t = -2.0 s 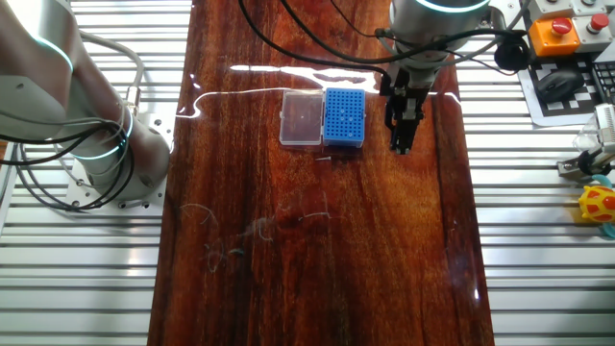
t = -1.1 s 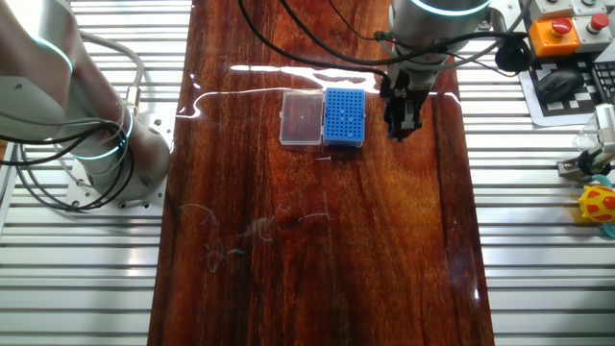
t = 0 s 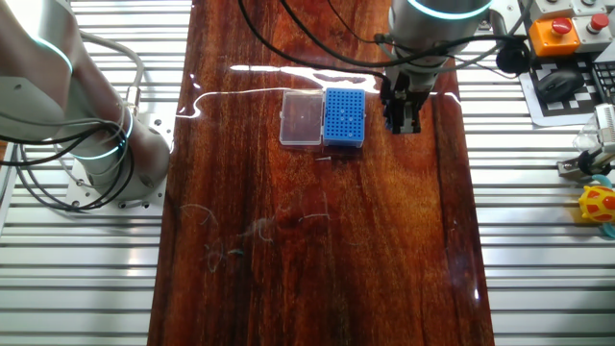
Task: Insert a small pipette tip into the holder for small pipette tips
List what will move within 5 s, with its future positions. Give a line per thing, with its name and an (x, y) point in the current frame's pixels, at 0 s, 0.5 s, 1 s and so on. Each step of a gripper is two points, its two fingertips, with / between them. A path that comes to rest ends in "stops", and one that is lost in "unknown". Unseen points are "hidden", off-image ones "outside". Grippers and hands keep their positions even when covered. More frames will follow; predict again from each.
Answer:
gripper: (390, 127)/(390, 127) (386, 128)/(386, 128) (386, 129)/(386, 129) (378, 132)/(378, 132) (359, 137)/(359, 137) (366, 137)/(366, 137) (357, 139)/(361, 155) (346, 141)/(351, 160) (344, 141)/(349, 160) (341, 153)/(346, 171) (337, 154)/(342, 172)

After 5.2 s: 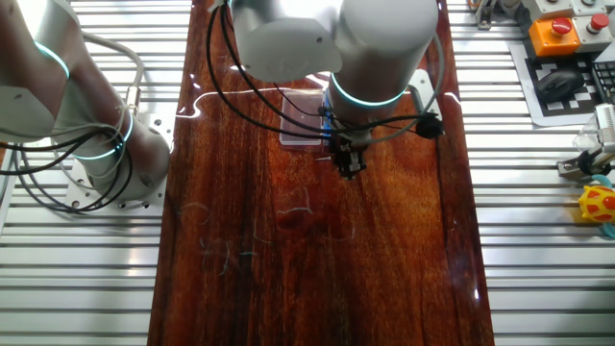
gripper: (338, 154)/(342, 172) (338, 154)/(342, 172) (335, 155)/(338, 172) (332, 158)/(334, 167) (329, 155)/(331, 164) (331, 154)/(332, 163) (332, 155)/(334, 163) (331, 155)/(332, 163) (330, 154)/(332, 163) stops

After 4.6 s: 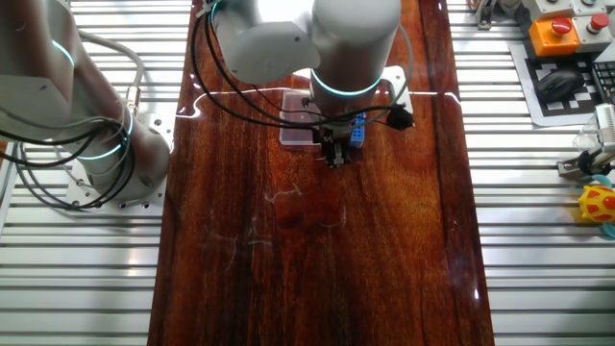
small clear pipette tip: (324, 159) (325, 157) (332, 153) (350, 141) (365, 123) (369, 120) (367, 109) (368, 101) (369, 99) (368, 96) (366, 94)
gripper: (329, 154)/(330, 162) (329, 158)/(329, 159) (336, 154)/(337, 156) (351, 144)/(351, 146) (370, 121)/(370, 123) (371, 119)/(372, 120) (372, 106)/(372, 107) (375, 98)/(375, 99) (375, 96)/(376, 98) (376, 96)/(376, 97) (374, 88)/(374, 89)

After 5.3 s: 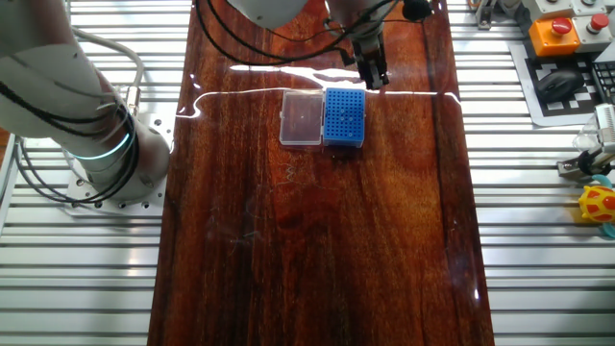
small clear pipette tip: (365, 91) (361, 93) (359, 96) (361, 99) stops
gripper: (373, 87)/(373, 88) (366, 90)/(367, 91) (367, 92)/(368, 93) (366, 96)/(366, 97) stops

